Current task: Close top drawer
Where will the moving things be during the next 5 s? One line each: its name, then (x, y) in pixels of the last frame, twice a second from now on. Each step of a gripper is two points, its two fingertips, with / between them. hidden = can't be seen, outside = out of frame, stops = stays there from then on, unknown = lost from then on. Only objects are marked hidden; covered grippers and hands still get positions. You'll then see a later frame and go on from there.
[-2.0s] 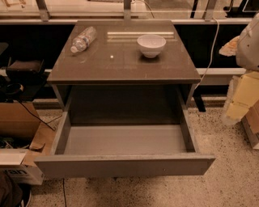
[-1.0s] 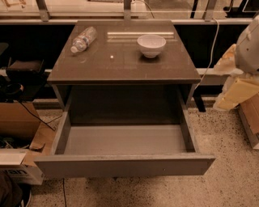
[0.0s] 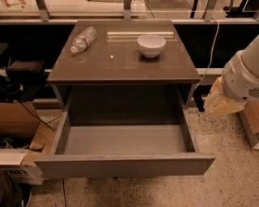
grey top drawer: (125, 133) (125, 133) (125, 133) (125, 133) (125, 133) (125, 133) (125, 133) (125, 132) (125, 129) stops
yellow-fingered robot gripper: (205, 105)/(206, 110) (200, 120)/(202, 124) (196, 134)/(197, 138) (191, 146)/(193, 151) (187, 154)/(188, 158) (182, 161)/(184, 166) (179, 167)/(181, 172) (177, 168)/(179, 173) (176, 166)/(178, 170) (176, 166)/(178, 170) (176, 159)/(178, 163)

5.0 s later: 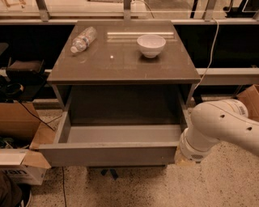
grey top drawer: (125, 127) (125, 122) (125, 120) (125, 118) (125, 117) (125, 112) (125, 112) (125, 110) (125, 106) (125, 104) (125, 103)
yellow-fingered robot gripper: (176, 159)/(178, 163) (175, 153)/(177, 157) (174, 148)/(176, 152) (174, 144)/(176, 148) (174, 140)/(176, 144) (172, 132)/(174, 136) (170, 131)/(172, 135) (168, 127)/(169, 130) (167, 124)/(168, 127) (166, 121)/(167, 124) (165, 121)/(166, 125)

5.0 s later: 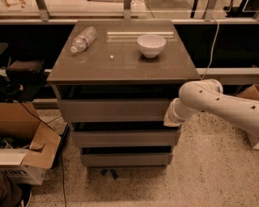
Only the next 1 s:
yellow-fingered robot gripper: (165, 121)/(166, 125) (165, 118)/(167, 129) (166, 108)/(168, 144)

